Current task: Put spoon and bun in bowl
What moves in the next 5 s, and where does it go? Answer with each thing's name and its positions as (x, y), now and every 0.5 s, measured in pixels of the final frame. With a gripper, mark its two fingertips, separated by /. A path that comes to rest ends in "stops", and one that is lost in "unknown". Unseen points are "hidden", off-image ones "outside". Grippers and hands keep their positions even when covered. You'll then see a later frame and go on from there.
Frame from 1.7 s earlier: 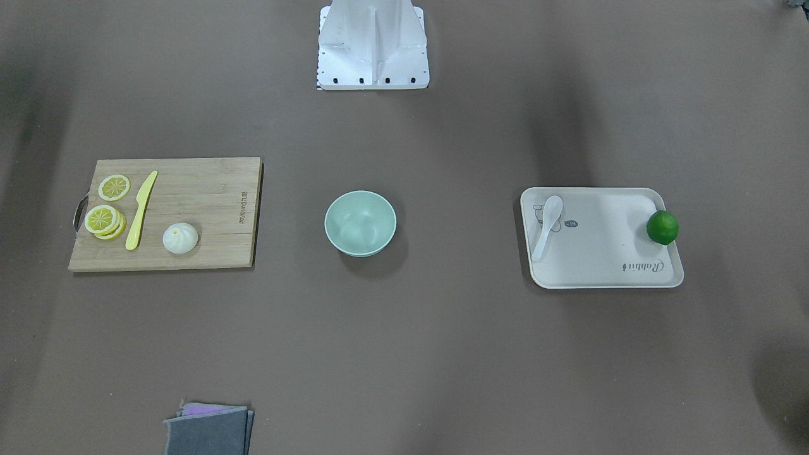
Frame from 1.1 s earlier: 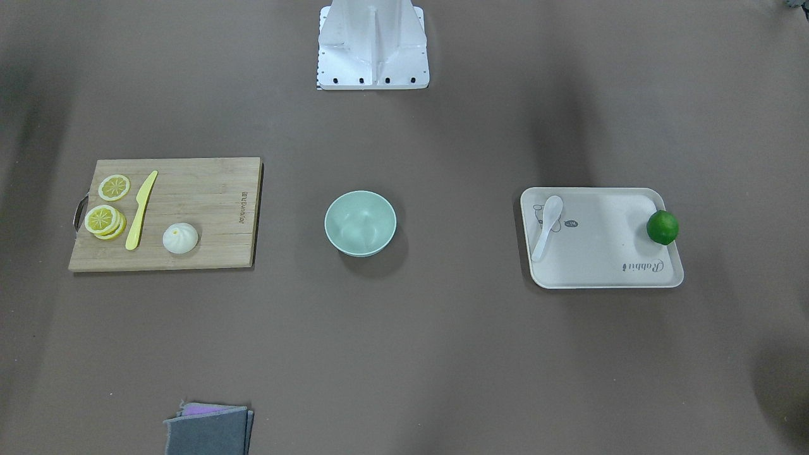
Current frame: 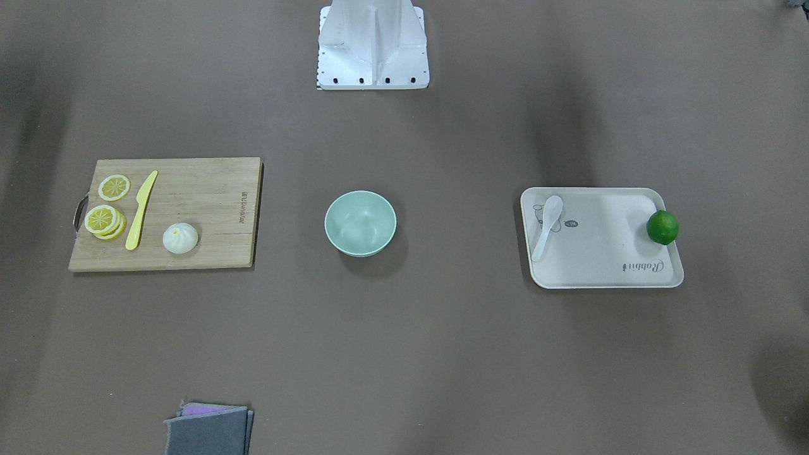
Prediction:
robot's left gripper: outside outside outside outside outside outside/(801, 154) (717, 201)/(671, 176) (598, 218)/(556, 194) (574, 236)/(543, 219) (567, 243)/(537, 227) (561, 244)/(533, 229)

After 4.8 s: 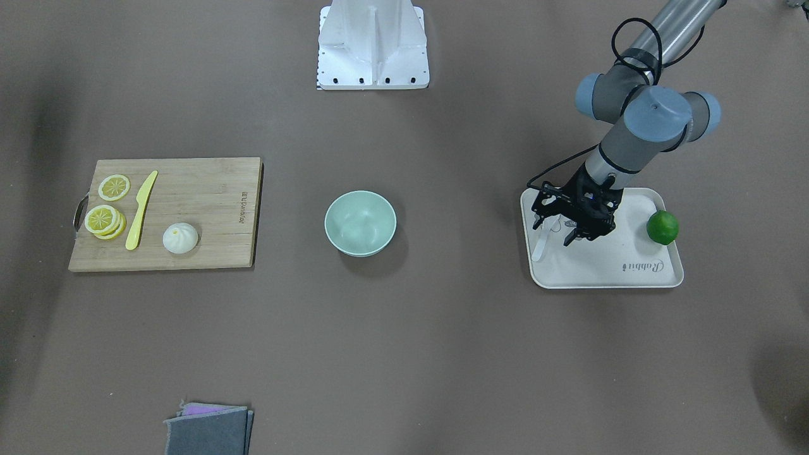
white spoon: (547, 225) (547, 225) (547, 225) (533, 221) (518, 217) (503, 213) (440, 217) (383, 222) (374, 227) (366, 231) (359, 231)
robot's left gripper: (565, 244)/(535, 228) (555, 243)/(528, 229) (551, 245)/(531, 234) (543, 234)/(536, 229) (555, 215)/(548, 211) (509, 217)/(502, 214) (420, 218)/(412, 216) (375, 227)/(367, 225) (367, 236)/(359, 235) (363, 234)/(355, 233) (354, 227)/(346, 226)
robot's right gripper: outside outside outside outside outside (15, 159)/outside (141, 194)/(92, 207) (211, 229)/(165, 235) (208, 236)/(168, 242) (187, 242)/(173, 244) (170, 237)/(160, 239)

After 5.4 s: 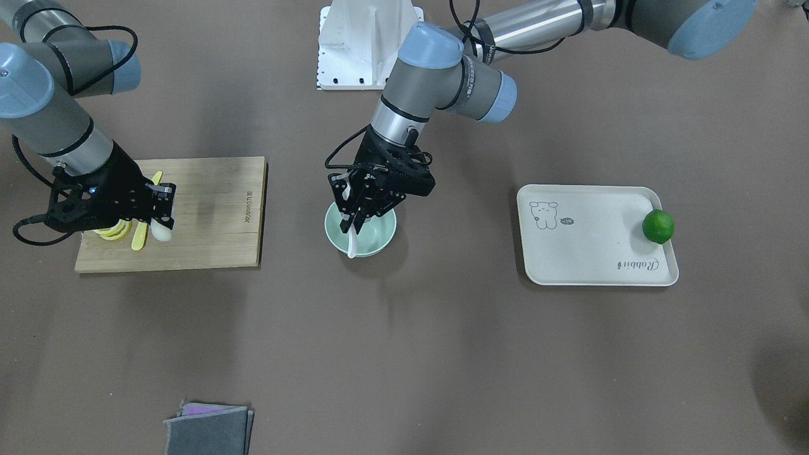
white bun: (161, 227) (167, 220) (174, 218) (237, 205) (320, 189) (363, 196) (369, 215) (372, 228) stops
robot's left gripper: (352, 233)/(344, 233) (353, 242)/(345, 241) (360, 243)/(342, 238) (430, 235)/(382, 219) (640, 232)/(590, 207) outside/(755, 193) outside/(769, 197) outside/(770, 198) outside/(772, 198) outside/(794, 198) outside
robot's right gripper: (173, 226)/(163, 228) (179, 219)/(172, 219) (184, 216)/(177, 217) (235, 210)/(228, 210) (331, 187)/(324, 188) (373, 195)/(366, 196) (375, 219)/(368, 219) (385, 221)/(355, 223) (376, 213)/(327, 216) (255, 194)/(199, 202) (112, 226)/(47, 227)

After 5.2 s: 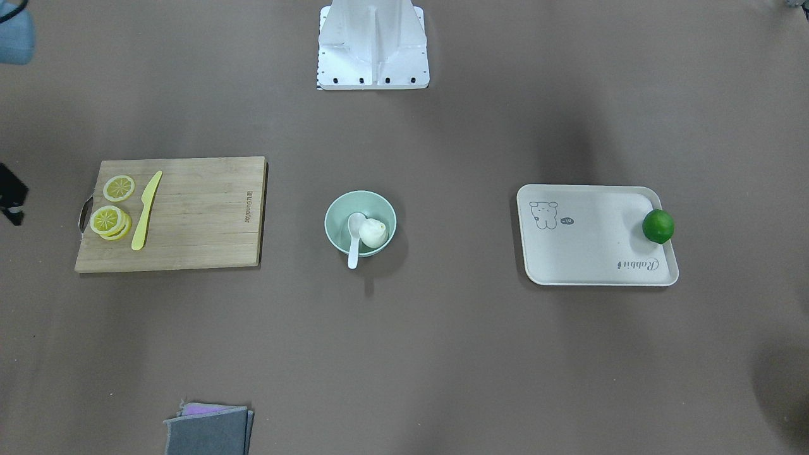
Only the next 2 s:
robot's right gripper: (20, 221)/outside outside outside outside outside

